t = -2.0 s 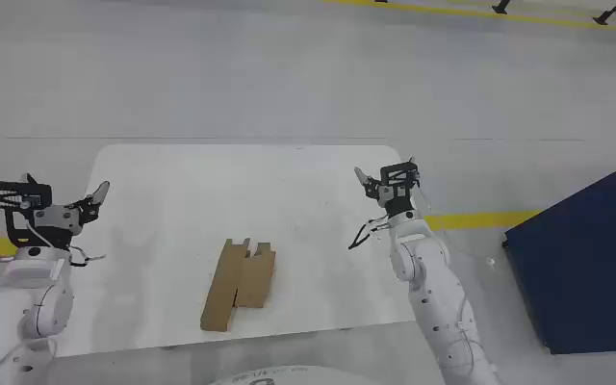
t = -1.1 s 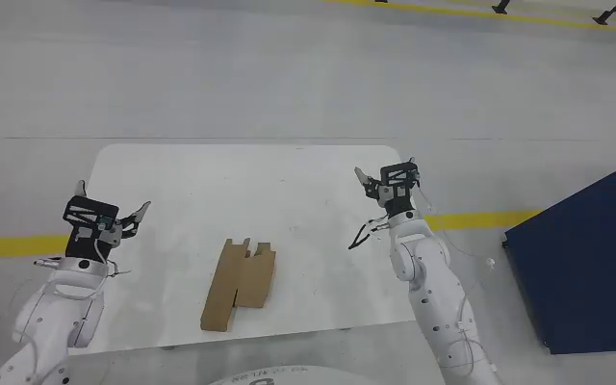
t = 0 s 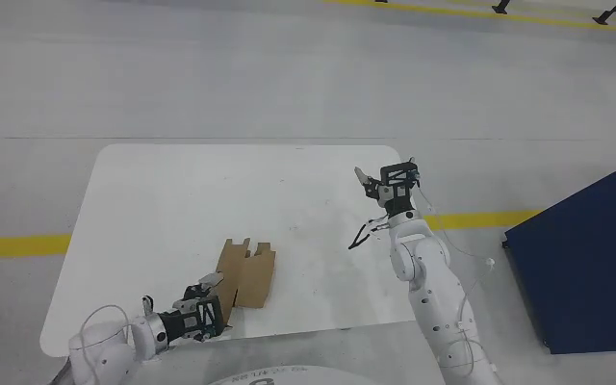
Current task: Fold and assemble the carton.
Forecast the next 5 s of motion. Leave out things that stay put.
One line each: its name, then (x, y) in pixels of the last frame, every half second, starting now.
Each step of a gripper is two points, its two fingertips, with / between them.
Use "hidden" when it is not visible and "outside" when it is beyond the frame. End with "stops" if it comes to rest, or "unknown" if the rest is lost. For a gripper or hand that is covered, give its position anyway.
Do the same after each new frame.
brown cardboard carton: (239, 281) (246, 273) (248, 270) (246, 269) (242, 262) (239, 255) (238, 250) (238, 245) stops
left gripper: (222, 275)/(231, 327) (231, 273)/(236, 318) (229, 268)/(238, 309) (220, 262)/(238, 301) (220, 261)/(230, 286) (220, 261)/(223, 270) (211, 254)/(213, 260) (200, 245)/(202, 251) (199, 243)/(201, 249) (199, 242)/(201, 248) (204, 249)/(205, 253)
right gripper: (355, 167)/(413, 158) (355, 167)/(413, 158) (355, 167)/(413, 158) (355, 167)/(413, 158) (355, 167)/(413, 158) (355, 167)/(413, 158) (355, 167)/(413, 158) (355, 167)/(413, 158) (342, 168)/(399, 154) (327, 168)/(381, 149) (314, 168)/(367, 144)

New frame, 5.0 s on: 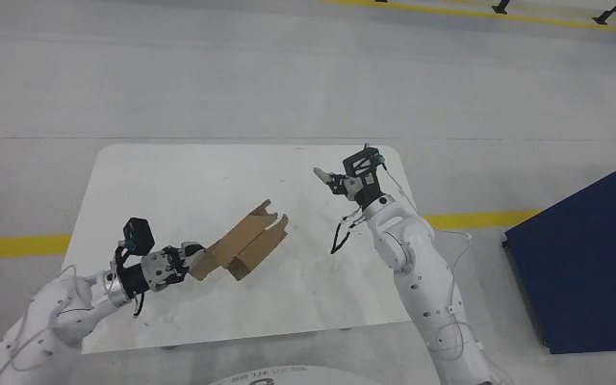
brown cardboard carton: (241, 243) (240, 217) (223, 194) (234, 190) (236, 182) (254, 175) (263, 180) (288, 158) (290, 119) (286, 113) (292, 105)
left gripper: (204, 249)/(205, 253) (204, 225)/(201, 220) (189, 212)/(184, 207) (199, 209)/(193, 205) (205, 206)/(198, 202) (202, 209)/(205, 202) (190, 214)/(204, 201) stops
right gripper: (314, 168)/(367, 144) (295, 198)/(331, 155) (277, 232)/(292, 174) (264, 219)/(270, 187) (252, 198)/(256, 192) (266, 181)/(269, 182) (276, 186)/(278, 186) (307, 149)/(309, 148) (295, 120)/(298, 116) (280, 125)/(283, 121) (283, 121)/(285, 117)

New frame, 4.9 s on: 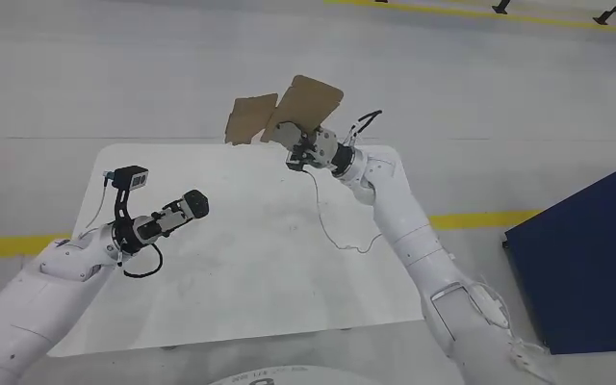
brown cardboard carton: (285, 113) (322, 73) (339, 79) (328, 102) (287, 131) (269, 148) (267, 158) (265, 171) (266, 174) stops
left gripper: (187, 215)/(203, 200) (187, 215)/(203, 200) (187, 215)/(203, 200) (187, 215)/(203, 200) (187, 215)/(203, 200) (187, 215)/(203, 200) (200, 204)/(209, 192) (221, 187)/(219, 179) (202, 173)/(210, 167) (228, 182)/(230, 184) (238, 187)/(236, 188)
right gripper: (275, 129)/(278, 125) (312, 88)/(313, 86) (325, 86)/(327, 83) (323, 98)/(326, 95) (297, 121)/(299, 119) (278, 138)/(280, 138) (274, 151)/(276, 152) (271, 165)/(273, 166) (271, 168)/(273, 169) (270, 172)/(272, 173) (268, 172)/(270, 173)

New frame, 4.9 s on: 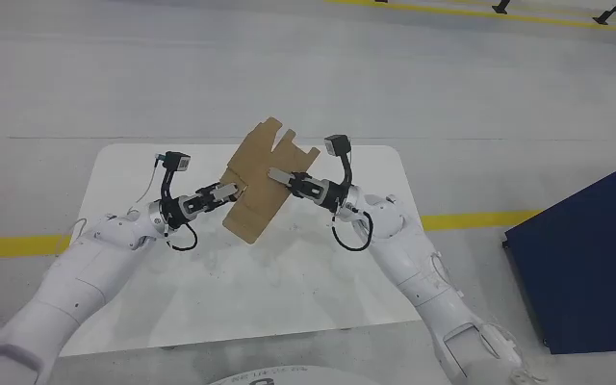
brown cardboard carton: (264, 178) (259, 178) (255, 177) (251, 178) (246, 178) (244, 178) (241, 178) (237, 178) (232, 178) (228, 182) (224, 190)
left gripper: (237, 188)/(236, 189) (241, 186)/(239, 187) (236, 183)/(236, 186) (229, 181)/(230, 185) (222, 180)/(224, 184) (223, 185)/(225, 188) (220, 183)/(223, 187) (219, 184)/(222, 188) (218, 184)/(221, 188) (217, 188)/(220, 192) (219, 192)/(222, 195)
right gripper: (269, 171)/(270, 172) (265, 174)/(267, 175) (264, 175)/(266, 176) (259, 177)/(261, 178) (255, 178)/(257, 179) (252, 179)/(254, 180) (250, 180)/(252, 181) (251, 182)/(258, 178) (252, 183)/(264, 173) (260, 174)/(275, 165) (271, 165)/(287, 157)

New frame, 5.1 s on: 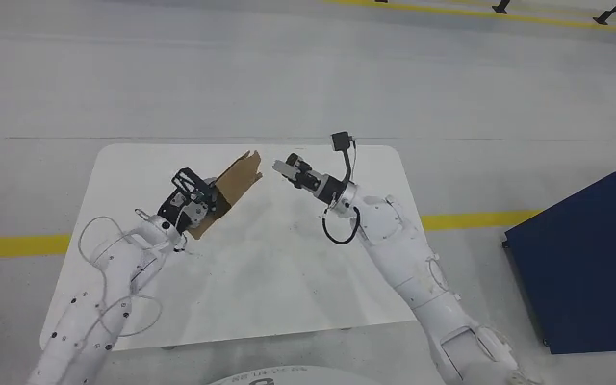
brown cardboard carton: (223, 193) (231, 197) (236, 199) (234, 199) (232, 204) (233, 198) (237, 197) (234, 201) (226, 199) stops
left gripper: (220, 192)/(223, 195) (227, 196)/(231, 200) (232, 197)/(235, 201) (227, 196)/(231, 201) (217, 205)/(218, 209) (222, 198)/(224, 202) (229, 197)/(230, 201) (225, 196)/(226, 200) (218, 196)/(219, 200) stops
right gripper: (273, 164)/(290, 156) (262, 173)/(282, 162) (257, 187)/(276, 172) (263, 195)/(277, 180) (273, 170)/(279, 168) (269, 177)/(273, 174) (262, 188)/(266, 187) (258, 194)/(262, 193) (261, 194)/(271, 184) (267, 189)/(277, 179) (273, 187)/(280, 179)

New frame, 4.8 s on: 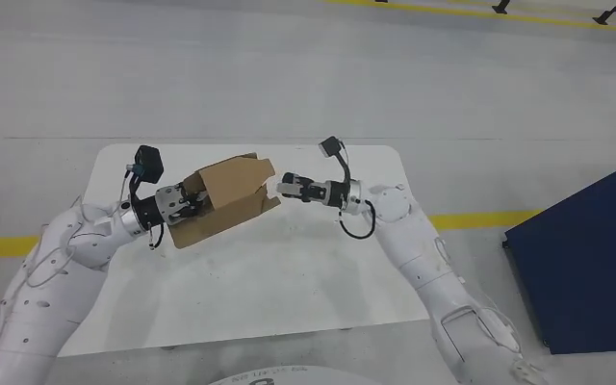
brown cardboard carton: (221, 197) (226, 200) (229, 204) (231, 208) (232, 200) (233, 204) (234, 205) (233, 204) (232, 203) (235, 197) (239, 188)
left gripper: (213, 194)/(214, 198) (216, 198)/(217, 202) (218, 202)/(219, 206) (219, 205)/(220, 209) (223, 200)/(224, 204) (221, 203)/(222, 207) (223, 202)/(224, 206) (224, 202)/(225, 206) (223, 202)/(224, 206) (201, 185)/(221, 203) (164, 157)/(217, 197)
right gripper: (277, 188)/(284, 178) (266, 185)/(271, 182) (263, 185)/(268, 182) (263, 185)/(267, 182) (258, 199)/(263, 196) (266, 183)/(270, 180) (262, 197)/(266, 193) (260, 204)/(264, 201) (262, 205)/(266, 203) (266, 200)/(269, 199) (269, 194)/(271, 192)

